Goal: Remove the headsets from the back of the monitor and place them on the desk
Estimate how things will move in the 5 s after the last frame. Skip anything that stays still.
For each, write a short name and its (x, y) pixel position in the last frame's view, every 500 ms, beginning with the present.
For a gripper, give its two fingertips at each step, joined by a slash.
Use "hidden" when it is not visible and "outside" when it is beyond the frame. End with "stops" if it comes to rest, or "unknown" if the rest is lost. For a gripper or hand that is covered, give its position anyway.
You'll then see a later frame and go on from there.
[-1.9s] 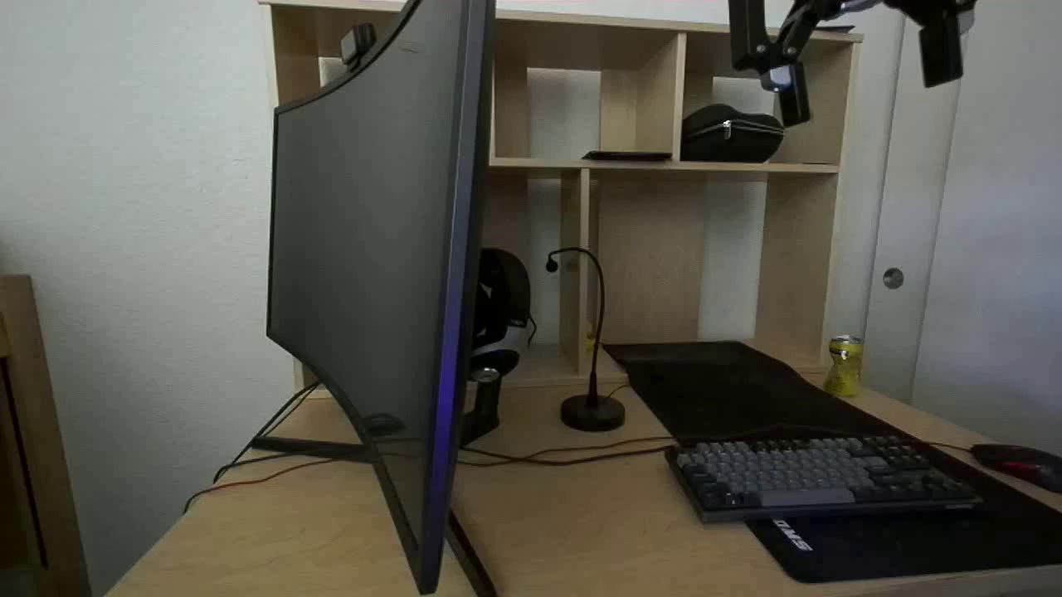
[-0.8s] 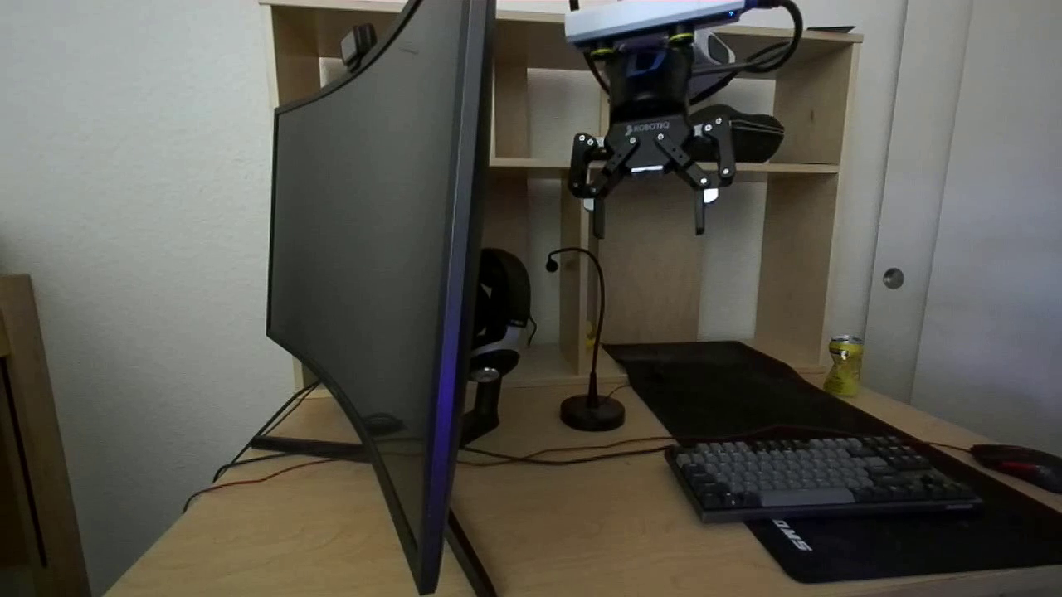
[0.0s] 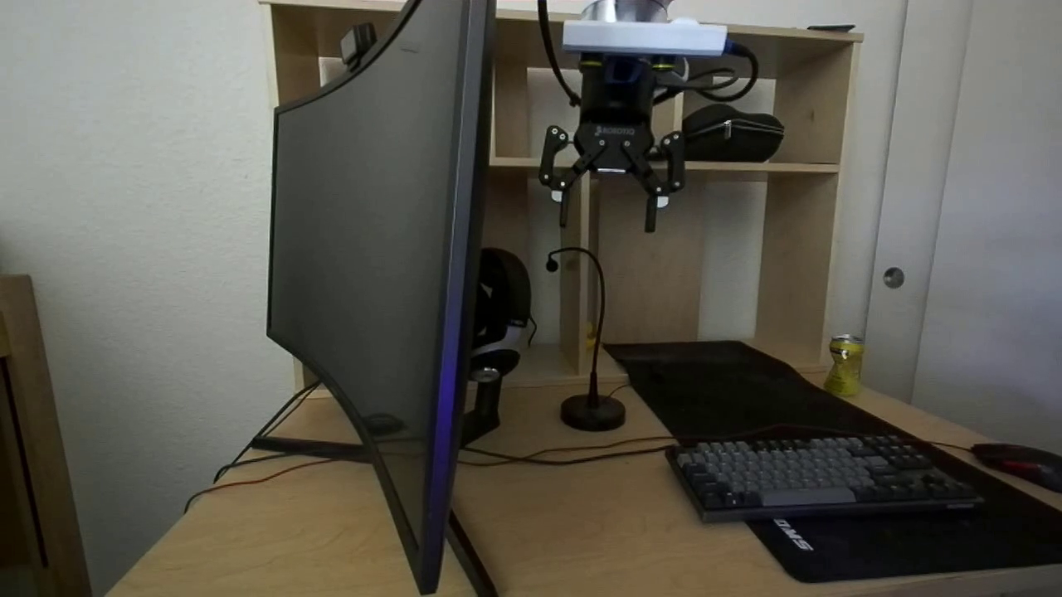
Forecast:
gripper: (645, 231)/(567, 226) (643, 234)/(565, 229) (536, 256)/(474, 253) (530, 262)/(473, 262) (531, 296)/(478, 304) (568, 285)/(531, 288) (612, 257)/(602, 255) (661, 242)/(622, 224) (696, 233)/(635, 203) (627, 255)/(582, 226) (602, 270)/(565, 242)

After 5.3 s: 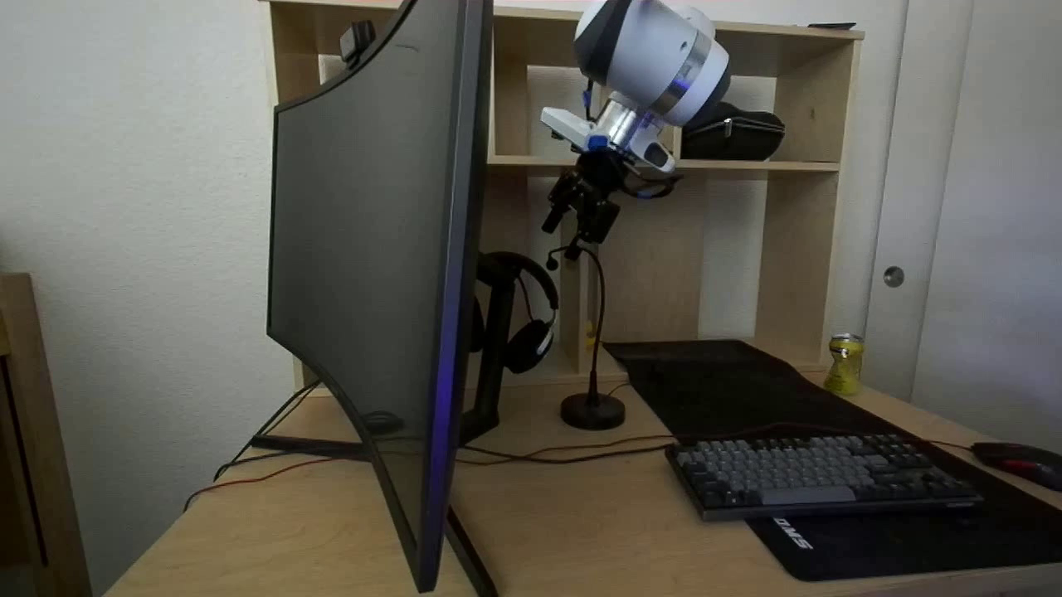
black and silver headphones: (508, 313) (508, 313) (508, 313) (507, 313) (504, 313) (506, 312) (511, 294) (507, 257) (493, 229) (514, 165) (582, 114)
gripper: (570, 259)/(548, 233) (565, 270)/(551, 245) (545, 271)/(547, 250) (530, 279)/(534, 262) (525, 287)/(527, 274) (522, 283)/(523, 277) (521, 264)/(521, 257) (504, 223)/(505, 216) (495, 190)/(498, 181) (513, 125)/(517, 115) (578, 56)/(582, 47)

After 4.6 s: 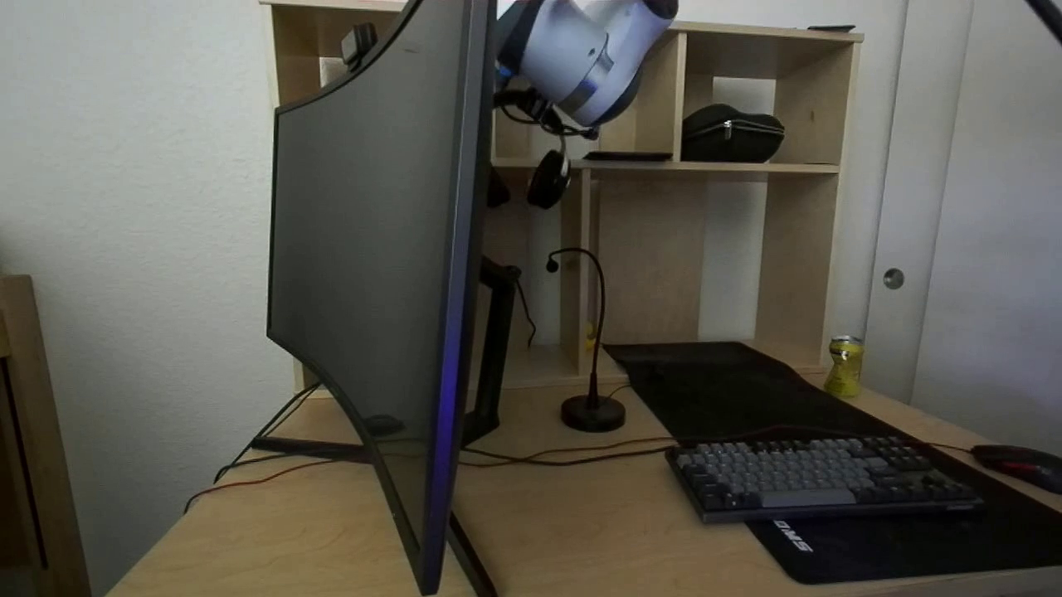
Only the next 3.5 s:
black and silver headphones: (518, 153) (599, 104) (750, 181) (770, 234) (773, 295) (758, 326) (732, 360) (741, 372)
gripper: (523, 105)/(527, 95) (602, 59)/(605, 50) (738, 145)/(739, 138) (762, 199)/(764, 193) (781, 263)/(785, 258) (770, 301)/(775, 297) (753, 335)/(760, 332) (757, 325)/(775, 314)

